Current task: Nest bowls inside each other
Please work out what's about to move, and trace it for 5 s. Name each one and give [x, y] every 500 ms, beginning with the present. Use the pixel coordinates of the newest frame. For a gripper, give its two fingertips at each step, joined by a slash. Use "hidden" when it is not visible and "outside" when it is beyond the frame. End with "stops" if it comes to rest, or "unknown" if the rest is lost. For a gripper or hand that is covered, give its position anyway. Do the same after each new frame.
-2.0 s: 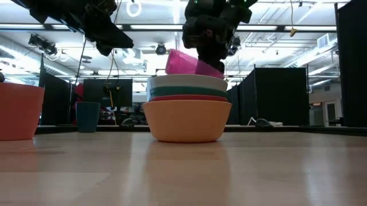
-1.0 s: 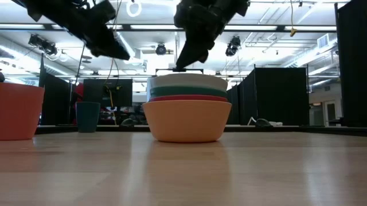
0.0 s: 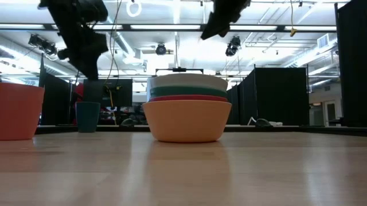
dark blue cup: [88, 117] [88, 117] [88, 117] [90, 117] [98, 116] [96, 116] [94, 116] [95, 112] [112, 90] [119, 86] [119, 94]
robot's left gripper: [94, 78]/[99, 79] [83, 90]/[87, 91] [82, 95]/[86, 98] [81, 102]/[85, 106] [89, 97]/[92, 100] [95, 90]/[99, 94] [94, 103]/[96, 105] [95, 108]/[95, 108] [113, 84]/[113, 84] [109, 74]/[109, 74] [107, 83]/[107, 83]
robot's right gripper: [204, 38]/[204, 40] [220, 32]/[220, 34] [226, 34]/[225, 37] [228, 35]/[227, 38] [228, 35]/[227, 39] [229, 36]/[227, 40] [230, 38]/[228, 42] [230, 40]/[229, 43] [229, 42]/[228, 45] stops

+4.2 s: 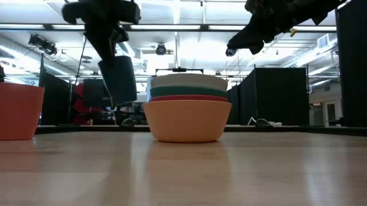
dark blue cup: [119, 81] [119, 89] [118, 97] [120, 104] [122, 109] [124, 111] stops
robot's left gripper: [112, 71]/[112, 71] [104, 83]/[104, 83] [109, 82]/[109, 82] [110, 89]/[110, 89] [115, 91]/[113, 90] [116, 82]/[111, 81] [83, 57]/[77, 54] [39, 63]/[35, 59] [31, 78]/[25, 75] [24, 80]/[19, 79] outside

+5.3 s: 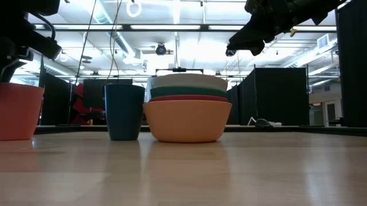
coral red cup: [13, 111] [33, 101] [55, 88] [81, 70] [108, 52] [132, 52] [154, 55] [172, 62] [172, 82] [171, 99] [170, 101]
robot's left gripper: outside [6, 93]/[4, 93] [46, 76]/[46, 76] [79, 66]/[79, 66] [95, 47]/[95, 47] [106, 18]/[106, 18] [135, 22]/[135, 22] [149, 46]/[149, 46] [156, 67]/[156, 67] [154, 76]/[151, 74] [160, 73]/[149, 67]
robot's right gripper: [229, 42]/[228, 47] [229, 42]/[228, 46] [226, 35]/[224, 40] [208, 22]/[207, 28] [192, 30]/[193, 36] [193, 38]/[194, 44] [213, 41]/[213, 45] [236, 27]/[236, 31] [240, 23]/[239, 27] stops

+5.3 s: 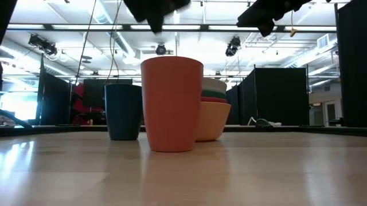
coral red cup: [172, 103] [172, 103] [172, 103] [172, 103] [172, 103] [172, 103] [172, 101] [172, 99] [184, 64] [226, 36] [258, 64]
robot's left gripper: [160, 25]/[148, 15] outside outside [108, 0]/outside [107, 0]/outside [107, 1]/outside [107, 1]/outside [107, 0]/outside [107, 0]/outside [106, 0]/outside [107, 1]/outside
robot's right gripper: [238, 18]/[237, 23] [250, 6]/[243, 12] [223, 42]/[214, 43] [209, 32]/[199, 40] [211, 25]/[199, 37] [198, 32]/[187, 48] [201, 52]/[191, 62] [192, 74]/[187, 78] [195, 55]/[195, 55] [246, 20]/[246, 20] [258, 49]/[258, 49]

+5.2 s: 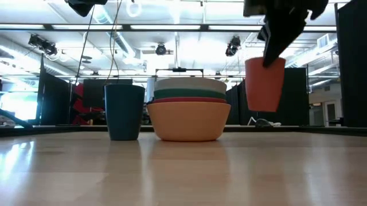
coral red cup: [264, 84] [260, 93] [256, 102] [252, 111] stops
robot's left gripper: [107, 1]/outside [107, 2]/outside [106, 4]/[104, 1] [106, 5]/[104, 2] [106, 4]/[105, 3] outside outside [89, 15]/[89, 15] [97, 37]/[97, 37] [104, 49]/[104, 49] [106, 55]/[106, 55]
robot's right gripper: [259, 62]/[259, 62] [258, 80]/[258, 80] [253, 89]/[253, 89] [253, 93]/[252, 94] [249, 55]/[247, 57] outside outside [299, 10]/[299, 10] [294, 26]/[294, 26] [287, 38]/[287, 38] [284, 42]/[284, 42]

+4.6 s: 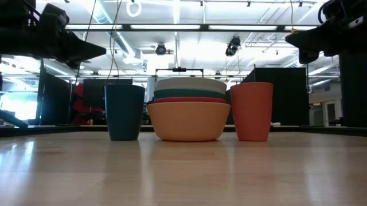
robot's left gripper: [106, 51]/[106, 51] [106, 56]/[106, 56] [106, 57]/[106, 57] [105, 47]/[105, 47] [105, 44]/[105, 44] stops
robot's right gripper: [285, 39]/[285, 39] [284, 43]/[284, 43] [287, 40]/[287, 40] [292, 31]/[292, 31] stops

